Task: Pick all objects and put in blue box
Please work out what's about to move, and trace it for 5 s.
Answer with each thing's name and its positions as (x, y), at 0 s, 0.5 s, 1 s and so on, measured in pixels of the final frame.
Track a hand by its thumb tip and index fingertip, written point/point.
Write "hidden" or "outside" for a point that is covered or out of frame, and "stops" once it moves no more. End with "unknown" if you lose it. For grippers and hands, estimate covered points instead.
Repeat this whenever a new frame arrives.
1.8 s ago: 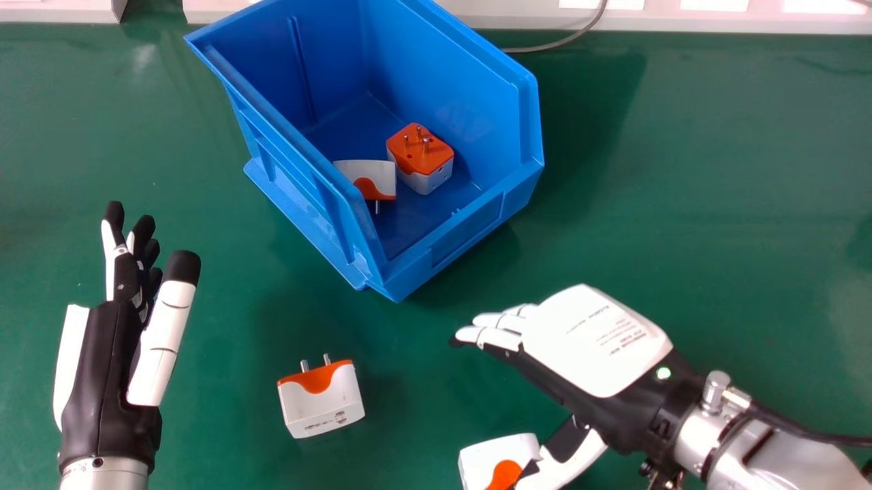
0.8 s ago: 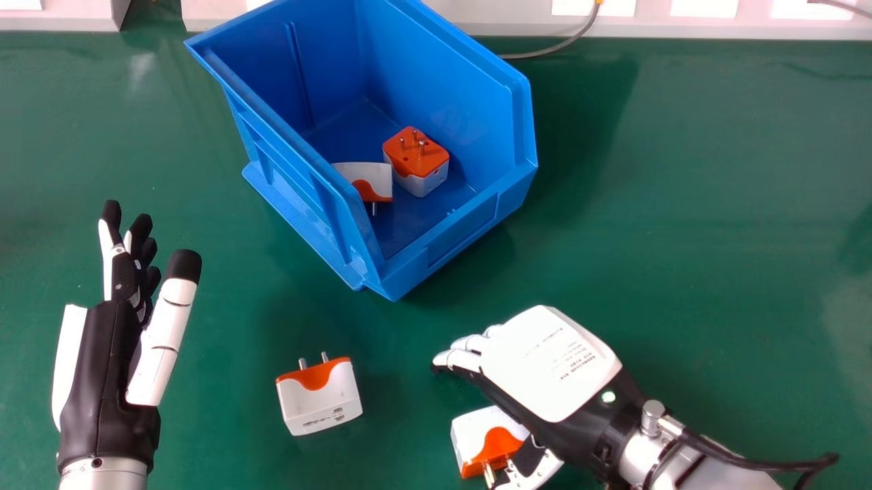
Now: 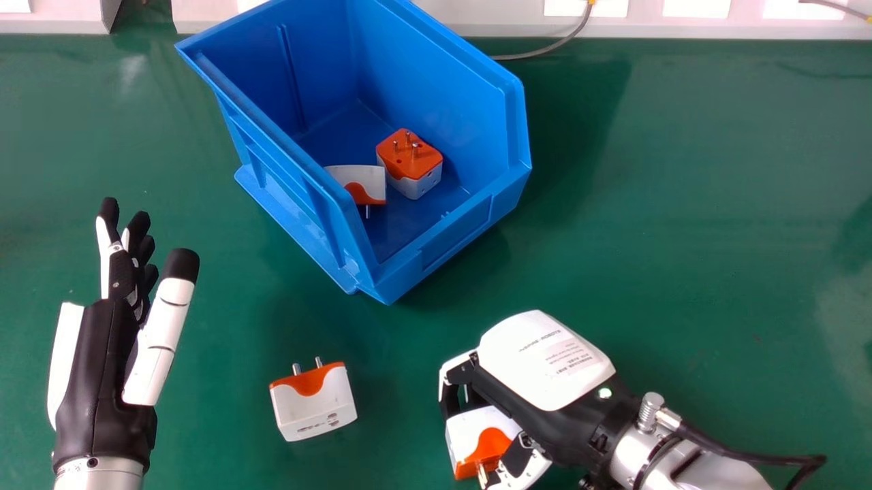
white and orange plug adapter: (482, 444) (505, 414) (548, 314) (505, 254) (462, 194) (429, 145) (436, 142) (454, 170) (452, 181) (445, 185) (442, 183)
orange-topped plug adapter: (420, 158) (420, 158) (420, 158) (420, 158) (420, 158) (420, 157) (421, 152) (417, 137) (411, 138) stops
left robot hand: (184, 253)/(109, 201) (185, 249)/(112, 199) (192, 235)/(117, 186) (190, 236)/(116, 186) (188, 236)/(114, 186) (188, 238)/(113, 186) (194, 243)/(115, 189) (198, 246)/(118, 191) (199, 242)/(118, 188) stops
right robot hand: (484, 489)/(447, 411) (499, 469)/(473, 381) (526, 376)/(512, 283) (484, 313)/(471, 225) (441, 250)/(430, 166) (408, 199)/(398, 118) (409, 191)/(405, 110) (388, 185)/(409, 28) (412, 308)/(437, 129) (430, 433)/(449, 254) (375, 443)/(375, 276)

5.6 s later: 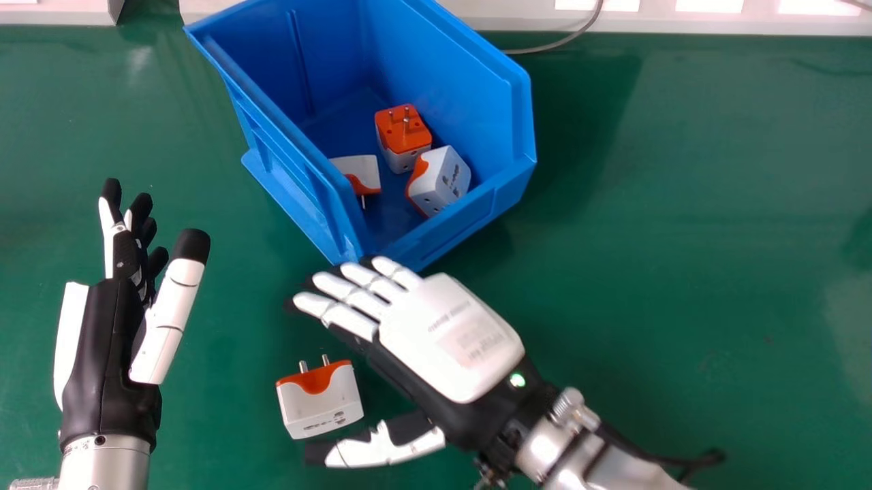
white and orange plug adapter: (439, 181) (437, 163) (435, 146) stops
white and orange plug adapter: (320, 397) (324, 395) (327, 393) (345, 382) (362, 408) (365, 416) (365, 416) (365, 416) (365, 416) (365, 416) (372, 420)
blue plastic bin: (371, 129) (373, 112) (375, 95) stops
orange-topped plug adapter: (403, 137) (404, 122) (405, 106) stops
white and orange plug adapter: (349, 178) (347, 159) (346, 140) stops
left robot hand: (195, 234)/(112, 182) (197, 239)/(112, 190) (199, 244)/(113, 197) (198, 246)/(114, 200) (198, 246)/(116, 199) (196, 246)/(116, 199) (198, 246)/(119, 197) (199, 241)/(121, 192) (197, 238)/(121, 189) (195, 234)/(120, 185) (194, 230)/(118, 177)
right robot hand: (308, 455)/(287, 304) (321, 418)/(298, 297) (334, 381)/(308, 290) (360, 377)/(331, 309) (353, 411)/(335, 313) (347, 422)/(331, 306) (342, 427)/(324, 299) (342, 475)/(320, 324) (342, 479)/(326, 339) (342, 483)/(332, 354) (331, 467)/(337, 390)

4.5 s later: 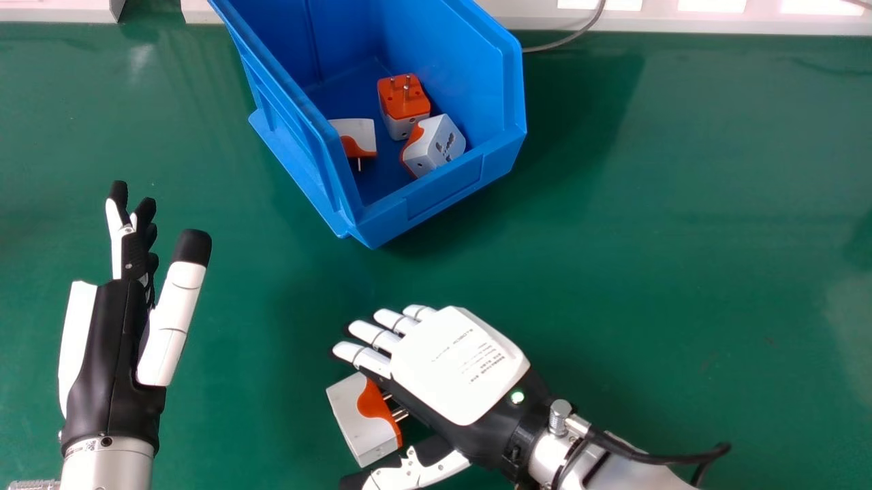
white and orange plug adapter: (365, 416) (372, 420) (405, 450) (413, 457) stops
left robot hand: (195, 234)/(120, 185) (194, 230)/(118, 177) (192, 225)/(116, 175) (185, 232)/(111, 184) (176, 242)/(105, 195) (170, 250)/(105, 199) (169, 253)/(108, 197) (177, 237)/(104, 182) (188, 210)/(98, 158) (246, 200)/(150, 141) (224, 245)/(146, 187)
right robot hand: (342, 483)/(332, 354) (331, 467)/(337, 390) (329, 439)/(367, 405) (400, 362)/(438, 345) (488, 272)/(517, 268) (574, 202)/(567, 203) (595, 193)/(591, 152) (585, 191)/(598, 124) (580, 170)/(597, 109) (663, 125)/(679, 63) (702, 128)/(718, 73)

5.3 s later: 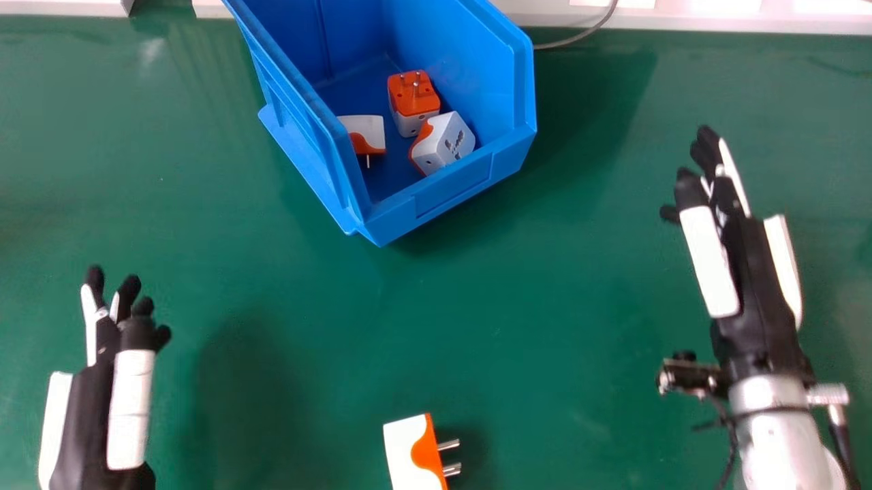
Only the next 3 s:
left robot hand: (139, 321)/(94, 271) (168, 311)/(128, 272) (120, 306)/(126, 271) (20, 306)/(99, 270) (0, 325)/(96, 265) (0, 315)/(96, 266) (0, 305)/(90, 267)
right robot hand: (687, 174)/(704, 131) (738, 217)/(741, 184) (786, 222)/(757, 196) (832, 203)/(757, 179) (869, 209)/(762, 172) (871, 231)/(770, 167) (871, 231)/(777, 167)

